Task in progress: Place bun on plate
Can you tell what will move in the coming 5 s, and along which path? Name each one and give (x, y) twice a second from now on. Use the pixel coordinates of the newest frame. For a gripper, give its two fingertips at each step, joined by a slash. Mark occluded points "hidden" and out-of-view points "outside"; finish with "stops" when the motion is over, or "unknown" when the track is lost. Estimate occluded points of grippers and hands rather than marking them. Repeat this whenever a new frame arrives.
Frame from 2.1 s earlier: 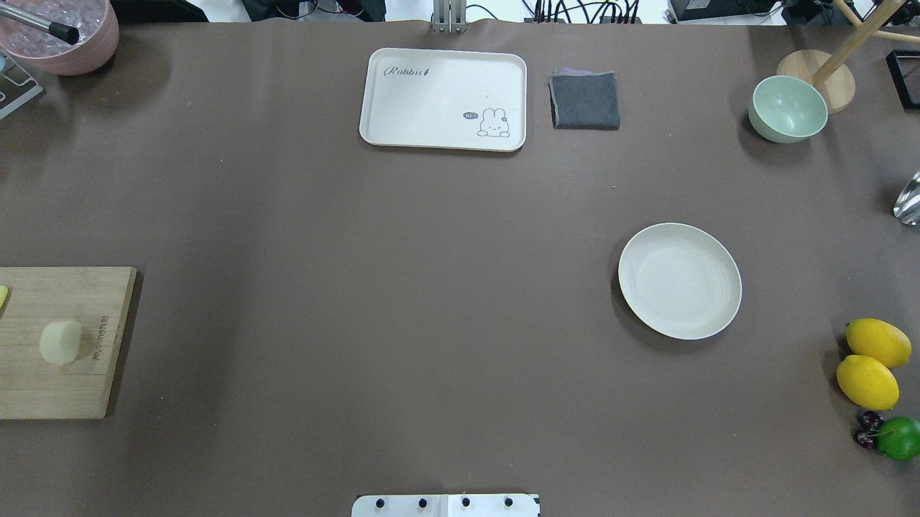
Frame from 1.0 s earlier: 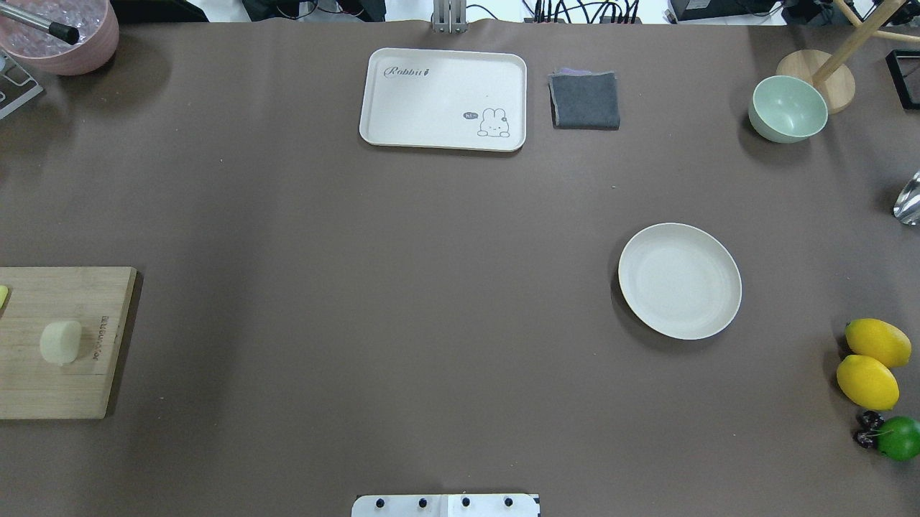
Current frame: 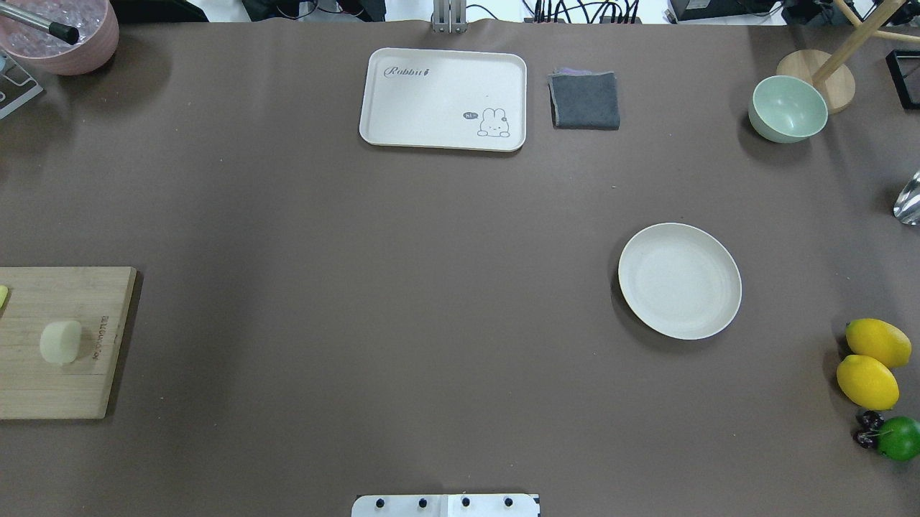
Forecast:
round white plate: (680, 280) (680, 280) (680, 280) (680, 280) (680, 280) (672, 285) (648, 293) (563, 298) (452, 301) (408, 303) (406, 304)
robot's right gripper: outside outside outside (815, 256)/(864, 261) (731, 274)/(771, 282) (712, 295)/(725, 298) (693, 300)/(698, 301) (599, 291)/(602, 292) (490, 315)/(493, 317) (454, 320)/(461, 324) (454, 280)/(500, 306)

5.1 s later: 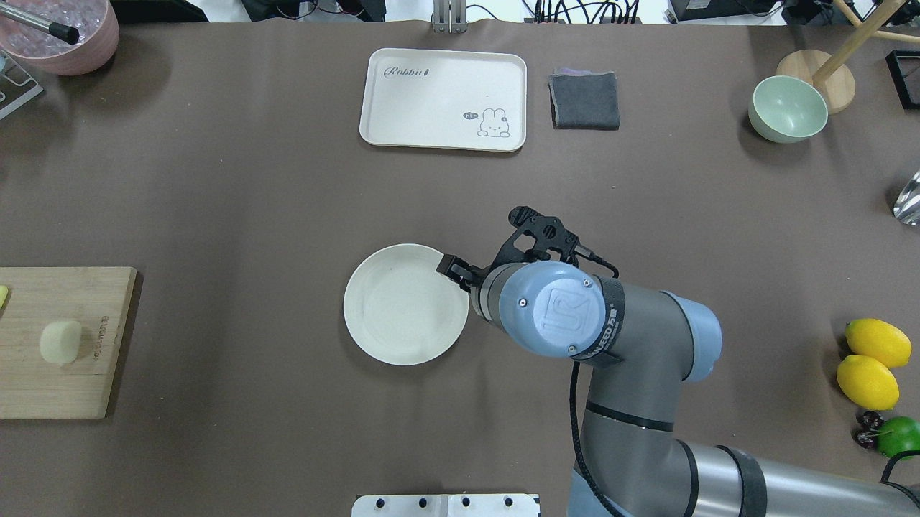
pale steamed bun: (60, 342) (60, 342) (60, 342) (60, 342) (63, 339) (88, 325) (176, 296) (299, 288) (370, 305) (425, 317) (425, 317)
robot's left gripper: outside outside outside/(46, 328) (30, 338)/(75, 350) (54, 343)/(76, 349) (86, 331)/(97, 334) (178, 295)/(189, 297) (308, 291)/(319, 291) (411, 314)/(425, 314) (411, 314)/(438, 313) (377, 284)/(429, 280)
robot's right gripper: (460, 273)/(509, 300) (548, 205)/(606, 230) (679, 144)/(743, 160) (782, 141)/(848, 147) (809, 146)/(874, 150) (880, 152)/outside outside outside outside stops

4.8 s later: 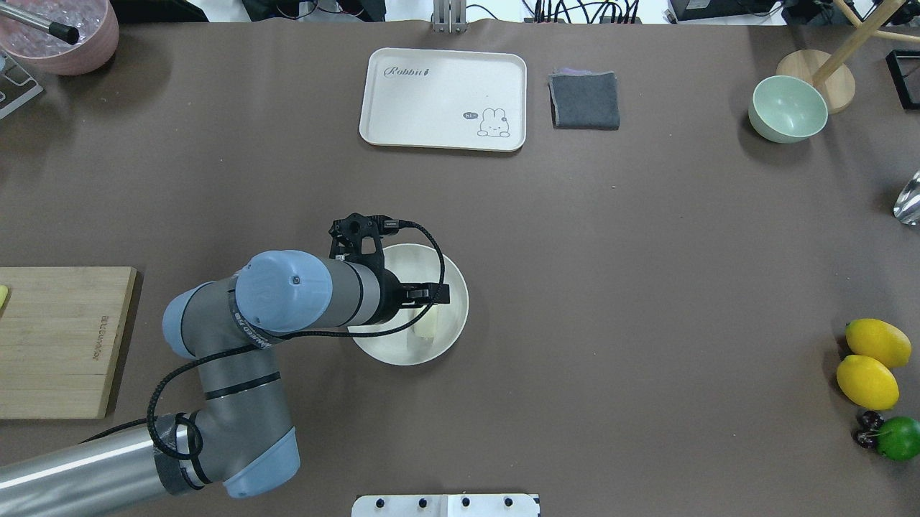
robot's left gripper: (393, 301)/(443, 298) (311, 250)/(367, 250) (108, 163)/(170, 181) outside outside outside outside outside stops

